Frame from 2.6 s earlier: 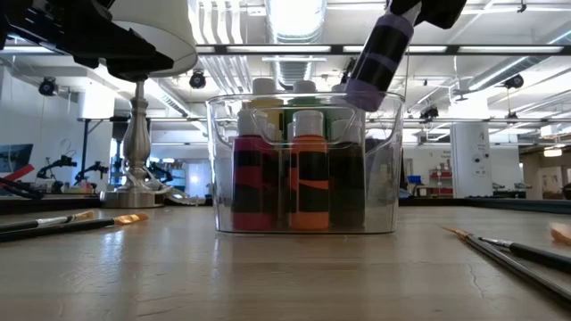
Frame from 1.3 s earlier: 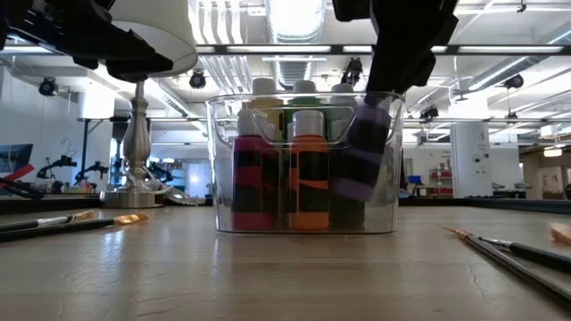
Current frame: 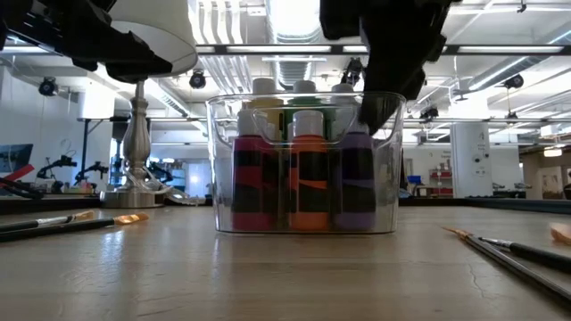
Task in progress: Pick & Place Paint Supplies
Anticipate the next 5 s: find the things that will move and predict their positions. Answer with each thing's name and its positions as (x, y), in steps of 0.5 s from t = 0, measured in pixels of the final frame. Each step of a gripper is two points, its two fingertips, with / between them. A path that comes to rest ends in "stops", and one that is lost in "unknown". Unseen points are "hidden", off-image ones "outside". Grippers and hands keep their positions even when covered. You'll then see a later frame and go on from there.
robot's right gripper: (364, 121)/(365, 133) (392, 36)/(387, 57) (524, 4)/(512, 22) (517, 24)/(513, 34) (530, 55)/(532, 64) outside outside outside outside outside outside

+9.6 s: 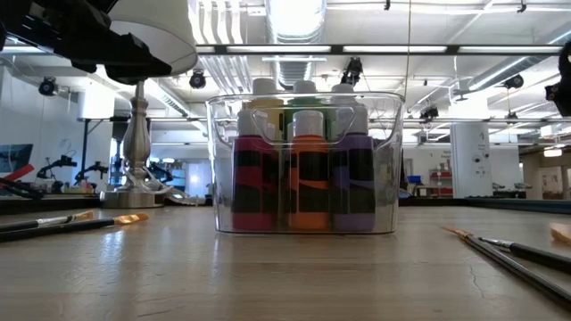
thin black paintbrush: hidden hidden (521, 151) (488, 142) (418, 111) (362, 90) hidden hidden hidden hidden hidden
robot's right gripper: outside outside (499, 132)/(499, 132) (446, 110)/(446, 111) (396, 86)/(396, 86) (347, 47)/(347, 48) (327, 60)/(327, 60) (315, 89)/(315, 89) (308, 111)/(308, 111) (306, 128)/(306, 128) (306, 135)/(306, 135)

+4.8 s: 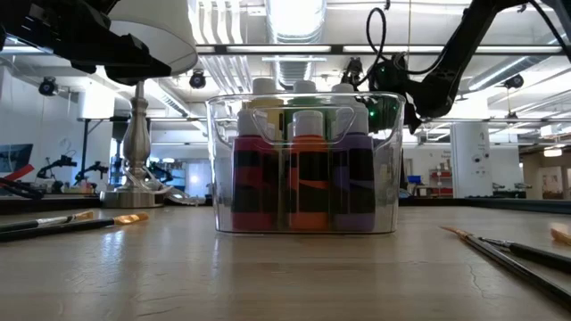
robot's right gripper: (306, 132)/(306, 132) (307, 139)/(307, 139) (303, 134)/(305, 137) (331, 96)/(333, 103) (372, 98)/(373, 105) (450, 140)/(451, 145) (475, 126)/(478, 131) (514, 141)/(517, 145) outside outside outside

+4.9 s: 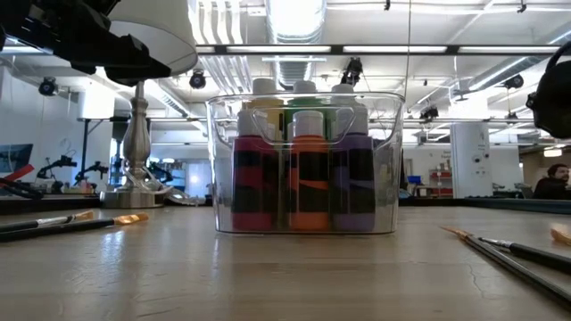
thin black paintbrush: hidden hidden hidden hidden hidden hidden (545, 156) (488, 139) (435, 120) (396, 97) (360, 80)
robot's right gripper: outside outside outside outside outside outside (490, 138)/(490, 138) (430, 103)/(430, 103) (397, 100)/(397, 100) (369, 67)/(369, 67) (356, 35)/(356, 35)

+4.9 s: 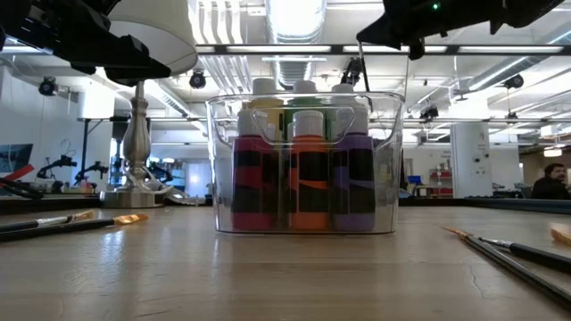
thin black paintbrush: (365, 78) (339, 89) (324, 104) hidden hidden hidden hidden hidden hidden hidden hidden
robot's right gripper: (358, 38)/(358, 38) (338, 50)/(338, 50) (324, 64)/(324, 64) (312, 90)/(312, 90) (307, 114)/(307, 115) (309, 129)/(309, 129) (310, 135)/(310, 135) (310, 139)/(313, 141) (308, 115)/(314, 119) (334, 57)/(338, 62) (379, 19)/(381, 24)

